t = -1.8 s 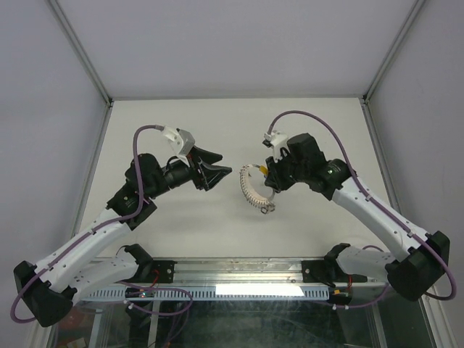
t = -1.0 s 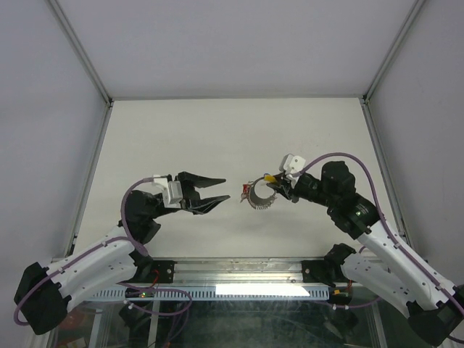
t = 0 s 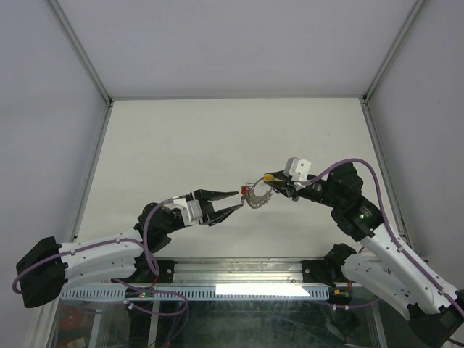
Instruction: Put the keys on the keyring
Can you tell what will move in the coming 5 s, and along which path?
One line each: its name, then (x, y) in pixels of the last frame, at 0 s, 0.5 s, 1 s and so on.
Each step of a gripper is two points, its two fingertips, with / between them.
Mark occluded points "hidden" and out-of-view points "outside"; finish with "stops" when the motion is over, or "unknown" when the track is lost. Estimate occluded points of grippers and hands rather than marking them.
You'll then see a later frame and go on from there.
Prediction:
large metal keyring with clips: (258, 192) (258, 192) (259, 192) (259, 191) (259, 190) (259, 189) (259, 189) (257, 188) (241, 189) (232, 191) (231, 195)
key with red tag: (244, 192) (241, 193) (238, 194) (236, 193) (237, 189) (238, 183) (239, 177) (240, 171) (235, 173) (232, 175) (235, 179)
robot's left gripper: (239, 193)/(243, 203) (243, 197)/(245, 203) (236, 195)/(236, 196) (232, 195)/(232, 196) (232, 187)/(233, 188) (229, 184)/(229, 185) (230, 180)/(230, 181) (232, 172)/(232, 173) (232, 171)/(233, 172) (233, 172)/(234, 173) (237, 177)/(237, 178)
robot's right gripper: (265, 179)/(266, 175) (265, 179)/(266, 175) (266, 178)/(267, 174) (266, 177)/(268, 174) (266, 175)/(267, 171) (268, 174)/(270, 170) (268, 174)/(270, 170) (265, 178)/(267, 173) (267, 177)/(267, 177) (260, 185)/(267, 171) (245, 186)/(249, 168)

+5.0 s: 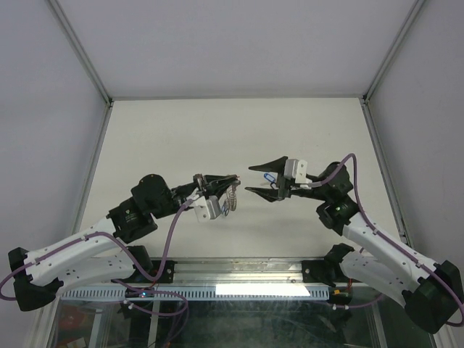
large metal keyring with clips: (231, 195) (239, 193) (246, 191) (248, 201) (256, 218) (254, 230) (257, 228) (258, 226) (254, 224) (253, 217) (250, 221)
key with red tag: (235, 179) (240, 175) (245, 171) (251, 181) (257, 202) (259, 214) (258, 214) (259, 213) stops
robot's left gripper: (237, 177)/(238, 178) (241, 181)/(241, 182) (227, 169)/(234, 184) (234, 182)/(238, 192) (244, 203)/(244, 211) (251, 208)/(250, 217) (255, 213)/(254, 223) (258, 214)/(258, 218) (257, 214)/(257, 215) (253, 210)/(253, 211) (253, 211)/(253, 212)
robot's right gripper: (245, 186)/(248, 168) (233, 180)/(233, 175) (237, 170)/(237, 170) (246, 176)/(246, 176) (252, 205)/(252, 205) (254, 216)/(254, 216) (253, 216)/(253, 216) (253, 215)/(253, 215) (255, 215)/(255, 215) (259, 212)/(259, 212) (258, 212)/(258, 212)

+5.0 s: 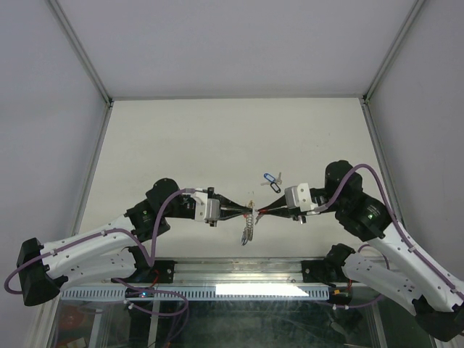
large metal keyring with clips: (249, 221) (251, 221) (259, 218) (266, 218) (266, 219) (263, 221) (260, 222) (257, 223) (257, 223) (261, 222) (265, 220)
robot's left gripper: (253, 211)/(253, 212) (252, 208)/(252, 210) (249, 206)/(249, 207) (253, 200)/(253, 208) (257, 202)/(257, 210) (259, 203)/(259, 211) (260, 204)/(260, 213) (261, 204)/(261, 211) stops

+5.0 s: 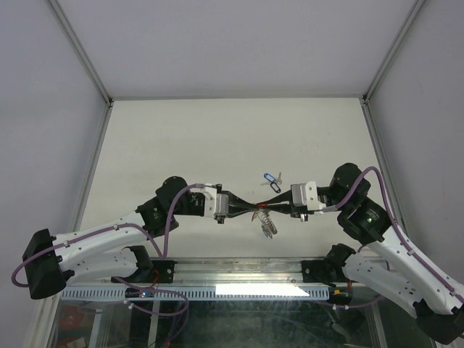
large metal keyring with clips: (265, 220) (259, 222) (255, 221) (257, 218) (255, 216) (258, 218) (260, 219) (261, 221) (260, 223) (260, 222) (258, 218)
key with red tag: (262, 206) (262, 206) (263, 206) (266, 208) (260, 214) stops

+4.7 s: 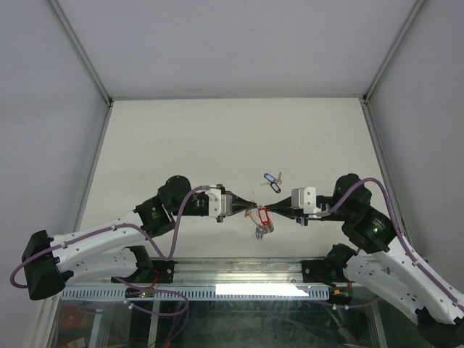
large metal keyring with clips: (260, 220) (256, 217) (252, 213) (254, 213) (258, 212) (259, 204) (259, 196) (260, 185) (260, 179) (255, 180) (256, 178)
key with red tag: (263, 215) (264, 214) (264, 212) (259, 207) (254, 201) (253, 194) (253, 188) (257, 175) (255, 170) stops
robot's left gripper: (257, 206)/(257, 207) (255, 205)/(255, 206) (254, 204)/(254, 205) (253, 208)/(253, 209) (252, 206)/(252, 207) (242, 179)/(248, 191) (238, 164)/(246, 172) (236, 174)/(244, 183) (249, 175)/(256, 185) (255, 175)/(258, 179) (264, 184)/(266, 188)
robot's right gripper: (264, 208)/(264, 208) (266, 207)/(266, 207) (267, 204)/(267, 204) (264, 202)/(264, 202) (265, 198)/(265, 198) (264, 169)/(264, 169) (264, 181)/(264, 181) (263, 170)/(263, 170) (264, 164)/(264, 164) stops

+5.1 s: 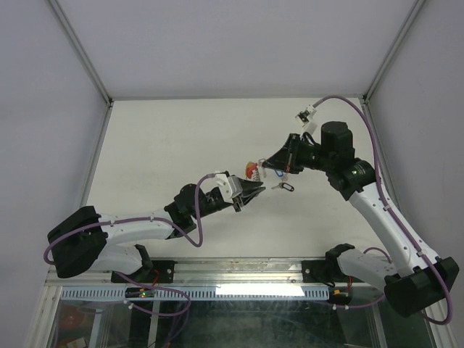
robot's left gripper: (264, 184)/(266, 187) (260, 177)/(262, 180) (257, 172)/(259, 174) (255, 168)/(259, 173) (256, 168)/(261, 174) (257, 169)/(259, 172) stops

